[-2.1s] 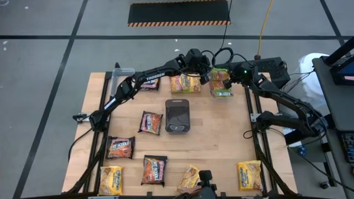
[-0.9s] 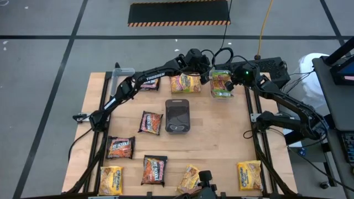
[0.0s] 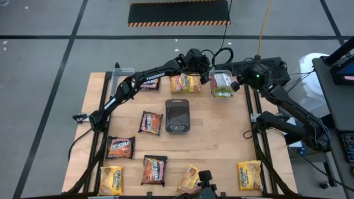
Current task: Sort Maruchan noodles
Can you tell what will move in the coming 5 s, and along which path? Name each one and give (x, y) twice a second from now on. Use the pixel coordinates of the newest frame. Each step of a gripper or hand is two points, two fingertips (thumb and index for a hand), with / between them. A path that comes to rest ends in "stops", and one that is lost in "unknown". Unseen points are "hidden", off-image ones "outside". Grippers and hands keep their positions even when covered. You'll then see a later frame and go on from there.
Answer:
robot's left gripper: (211, 68)/(211, 68) (209, 67)/(210, 67) (199, 63)/(199, 63) (189, 59)/(189, 59) (176, 58)/(177, 58) (166, 54)/(166, 54) (159, 53)/(159, 53) (152, 52)/(152, 52) (143, 51)/(143, 51) (139, 50)/(139, 50) (139, 50)/(139, 50)
robot's right gripper: (234, 71)/(236, 69) (236, 70)/(238, 69) (235, 71)/(237, 69) (236, 72)/(238, 70) (231, 71)/(232, 69) (216, 71)/(217, 69) (198, 68)/(199, 66) (185, 66)/(186, 64) (184, 67)/(184, 64) (184, 73)/(184, 70) (180, 72)/(181, 70)

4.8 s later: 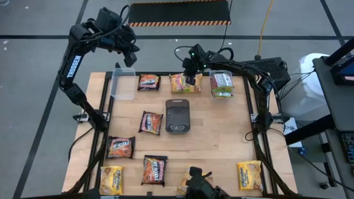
hand on the right: outside outside outside outside (198, 179)/(196, 172) (196, 179)/(194, 173) (196, 179)/(194, 174) (192, 181)/(191, 174) (189, 182)/(188, 175) (199, 197)/(199, 192) outside
robot's left gripper: (139, 50)/(139, 50) (139, 50)/(139, 50) (139, 50)/(139, 50) (139, 50)/(139, 50) (139, 50)/(139, 50) (138, 52)/(138, 52) (138, 52)/(138, 52) (138, 52)/(138, 53) (137, 54)/(137, 54) (137, 54)/(138, 54) (151, 55)/(151, 55)
robot's right gripper: (183, 74)/(183, 72) (181, 70)/(182, 69) (182, 69)/(183, 68) (188, 76)/(188, 73) (185, 77)/(184, 75) (184, 79)/(183, 77) (182, 76)/(182, 76) (178, 72)/(178, 72) (173, 69)/(173, 68) (175, 68)/(176, 67) (194, 51)/(194, 50)

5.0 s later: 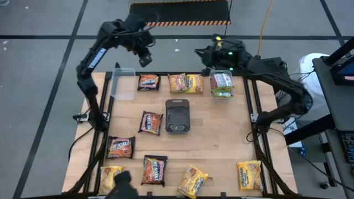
hand on the left: outside outside outside (143, 192)/(138, 185) (148, 193)/(140, 187) (150, 193)/(144, 186) (151, 191)/(145, 184) (151, 188)/(145, 181) (152, 187)/(146, 179) (154, 187)/(149, 178) (156, 185)/(150, 177)
robot's left gripper: (151, 55)/(151, 55) (163, 63)/(163, 63) (173, 65)/(173, 65) (172, 67)/(172, 67) (173, 71)/(173, 72) (174, 71)/(175, 73) (176, 72)/(177, 74) (174, 76)/(174, 78) (175, 76)/(175, 78) (176, 76)/(177, 78) (177, 73)/(177, 75)
robot's right gripper: (194, 51)/(194, 50) (217, 46)/(217, 46) (231, 40)/(231, 39) stops

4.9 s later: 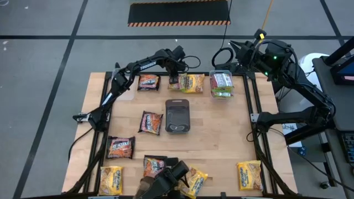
hand on the left: (155, 185)/(150, 177) (157, 186)/(151, 177) (157, 188)/(151, 181) (158, 191)/(153, 184) (159, 193)/(155, 187) (161, 195)/(156, 190) (165, 194)/(161, 188) (166, 194)/(164, 188) (159, 194)/(155, 190) outside outside
hand on the right: outside outside outside outside outside outside outside outside outside (227, 196)/(231, 191) (202, 187)/(205, 181)
robot's left gripper: (176, 73)/(176, 76) (177, 74)/(177, 76) (178, 76)/(178, 76) (179, 76)/(179, 76) (181, 74)/(181, 74) (183, 77)/(183, 77) (183, 72)/(183, 72) (184, 70)/(184, 70) (182, 66)/(182, 66) (166, 56)/(166, 56) (154, 51)/(154, 51)
robot's right gripper: (230, 42)/(231, 41) (230, 42)/(231, 41) (230, 42)/(231, 41) (230, 42)/(231, 41) (230, 42)/(231, 41) (230, 43)/(231, 42) (230, 43)/(231, 42) (230, 43)/(231, 42) (211, 44)/(212, 44) (186, 38)/(186, 38) (178, 58)/(178, 58)

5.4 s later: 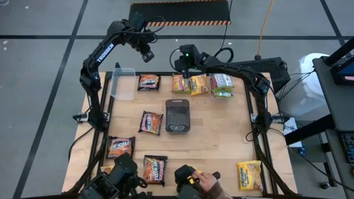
hand on the right: (194, 179)/(194, 172) (195, 184)/(195, 178) (201, 188)/(204, 182) (202, 190)/(205, 184) (202, 192)/(205, 186) outside outside outside outside outside outside
robot's right gripper: (177, 61)/(177, 61) (178, 66)/(178, 66) (180, 69)/(180, 69) (184, 64)/(184, 64) (182, 72)/(183, 69) (181, 72)/(182, 69) (184, 75)/(185, 73) (187, 76)/(188, 74) (186, 79)/(187, 77) stops

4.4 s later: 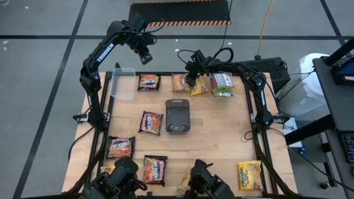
yellow, pink and green noodle packet: (181, 82) (181, 82) (183, 81) (186, 80) stops
hand on the right: outside outside outside outside outside outside outside (228, 180)/(231, 174) (223, 178)/(225, 171) (218, 175)/(220, 168) (215, 174)/(216, 166)
robot's right gripper: (186, 78)/(186, 76) (186, 77)/(186, 77) (186, 74)/(186, 74) (188, 71)/(188, 71) (193, 69)/(193, 69) (193, 69)/(194, 68) (193, 71)/(193, 69) (197, 72)/(197, 69) (196, 70)/(196, 68) (194, 72)/(194, 70) (192, 72)/(192, 70)

